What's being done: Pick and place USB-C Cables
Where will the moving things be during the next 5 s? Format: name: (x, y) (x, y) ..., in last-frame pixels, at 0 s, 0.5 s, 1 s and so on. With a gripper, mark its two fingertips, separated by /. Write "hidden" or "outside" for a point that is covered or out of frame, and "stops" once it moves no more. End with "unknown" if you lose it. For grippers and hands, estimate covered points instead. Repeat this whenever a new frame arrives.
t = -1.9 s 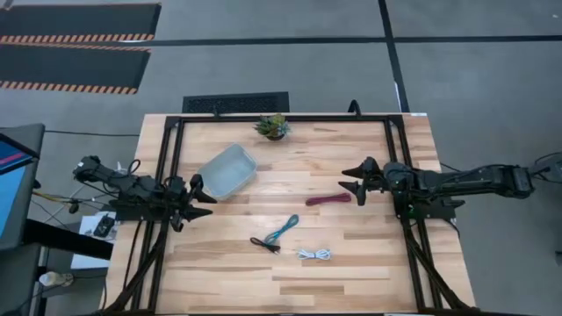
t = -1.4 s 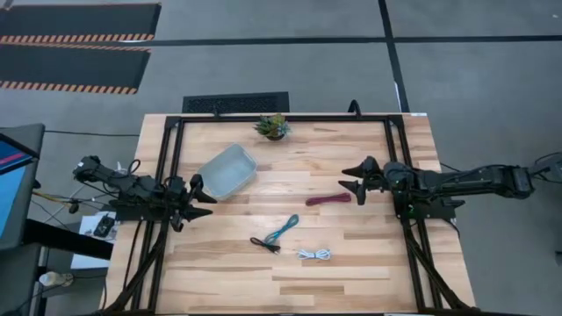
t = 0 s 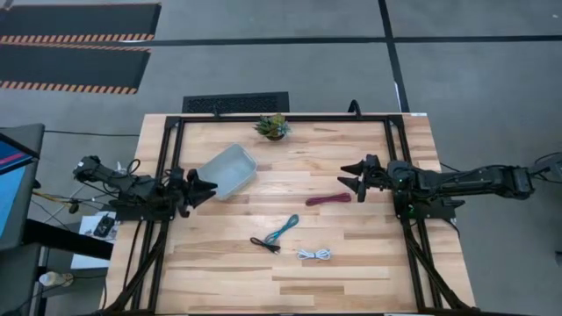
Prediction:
robot's left gripper: (217, 186)/(216, 193) (211, 170)/(211, 174) (216, 167)/(218, 172) (236, 181)/(239, 192) (242, 182)/(247, 196) (247, 183)/(249, 197) (250, 183)/(252, 197) (277, 193)/(280, 209) (289, 200)/(293, 214) (287, 204)/(293, 218) (286, 211)/(291, 225)
robot's right gripper: (337, 178)/(340, 169) (336, 170)/(339, 159) (335, 173)/(340, 160) (334, 202)/(337, 188) (333, 207)/(335, 193) (325, 201)/(328, 187) (319, 199)/(322, 185) (324, 210)/(326, 195) (329, 220)/(331, 205) (331, 227)/(335, 212) (331, 228)/(335, 213)

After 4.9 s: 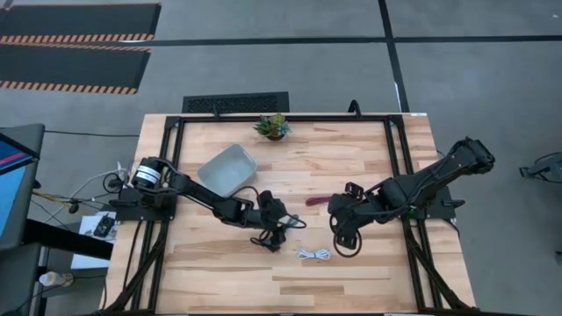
teal coiled cable: (282, 229) (282, 229) (281, 226) (281, 219) (276, 204) (270, 189) (263, 176) (247, 172) (234, 171) stops
robot's left gripper: (286, 211)/(291, 225) (283, 214)/(288, 227) (284, 215)/(288, 227) (283, 217)/(284, 218) (288, 215)/(288, 215) (287, 199)/(287, 199) (264, 170)/(264, 170) (243, 160)/(243, 160) (235, 168)/(235, 168) stops
robot's right gripper: (331, 228)/(335, 213) (330, 226)/(334, 210) (328, 227)/(332, 212) (327, 228)/(331, 212) (322, 220)/(326, 205) (318, 217)/(323, 201) (303, 205)/(308, 188) (291, 199)/(296, 182) (259, 196)/(261, 178) (257, 191)/(258, 173) (293, 189)/(293, 172)

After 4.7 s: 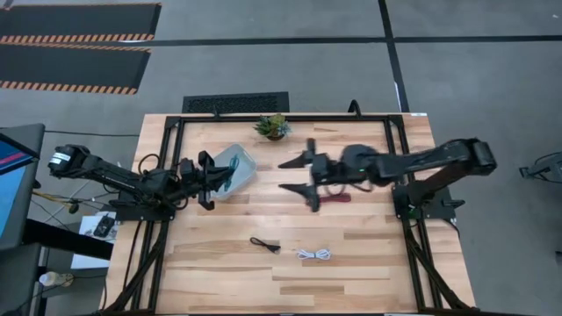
teal coiled cable: (231, 173) (234, 173) (246, 173) (249, 173) stops
robot's left gripper: (233, 169)/(233, 169) (238, 169)/(238, 169) (252, 170)/(252, 170) (252, 170)/(252, 170) (254, 169)/(254, 169) stops
robot's right gripper: (280, 185)/(279, 167) (285, 184)/(287, 169) (263, 178)/(265, 164) (261, 178)/(261, 163) (261, 176)/(261, 161) (261, 176)/(261, 161) (258, 173)/(258, 158) (258, 172)/(258, 157) (251, 173)/(251, 158) (252, 167)/(251, 164) (252, 163)/(252, 163)

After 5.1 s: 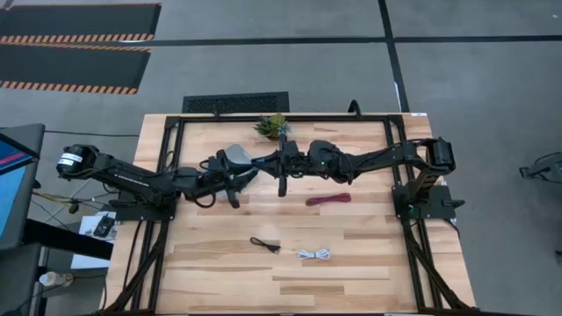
teal coiled cable: (252, 170) (258, 163) (272, 148) (257, 153) (237, 155) hidden hidden hidden hidden (220, 171) (217, 169)
robot's left gripper: (255, 165)/(258, 171) (253, 164)/(258, 173) (236, 142)/(244, 151) (200, 127)/(209, 135) (190, 130)/(199, 137) (188, 129)/(198, 136) (187, 128)/(197, 135) (187, 129)/(197, 135) (188, 131)/(198, 138) (186, 131)/(196, 138) (185, 135)/(194, 142)
robot's right gripper: (252, 164)/(252, 164) (255, 154)/(255, 154) (271, 136)/(271, 136) (251, 147)/(251, 147) (224, 159)/(224, 158) (223, 167)/(223, 166) (219, 170)/(219, 170) (214, 166)/(214, 166) (210, 163)/(210, 162) stops

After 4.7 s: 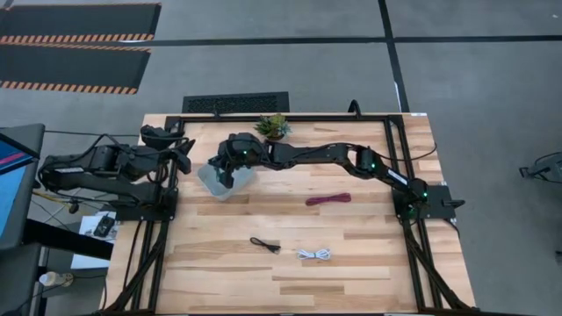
teal coiled cable: (219, 170) (216, 167) (218, 169) (223, 174) hidden hidden hidden hidden (236, 170) stops
robot's right gripper: (208, 164)/(208, 163) (208, 160)/(208, 160) (207, 162)/(207, 162) (214, 171)/(214, 171) (217, 169)/(217, 169) (221, 170)/(221, 170) (225, 168)/(226, 164) (219, 174)/(220, 161) (234, 163)/(234, 148) (317, 161)/(319, 146) (345, 190)/(349, 177)

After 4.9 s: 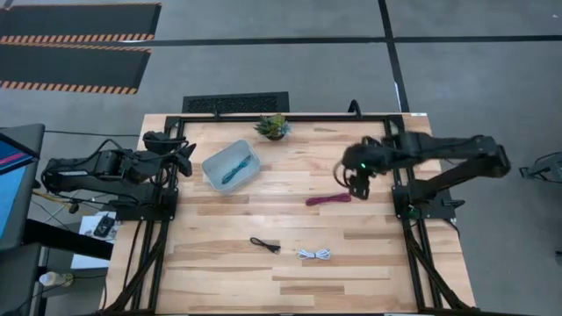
robot's left gripper: (187, 138)/(196, 144) (216, 156)/(222, 164) (246, 194)/(245, 206) (256, 223)/(254, 235) (251, 227)/(250, 239) (252, 228)/(250, 240) (252, 227)/(251, 239) (251, 224)/(251, 236) (256, 232)/(256, 244) (259, 239)/(258, 251) (257, 239)/(256, 249)
robot's right gripper: (346, 182)/(350, 168) (341, 203)/(344, 190) (336, 209)/(339, 195) (334, 209)/(336, 195) (328, 209)/(331, 196) (325, 211)/(328, 198) (321, 217)/(322, 203) (316, 216)/(317, 202) stops

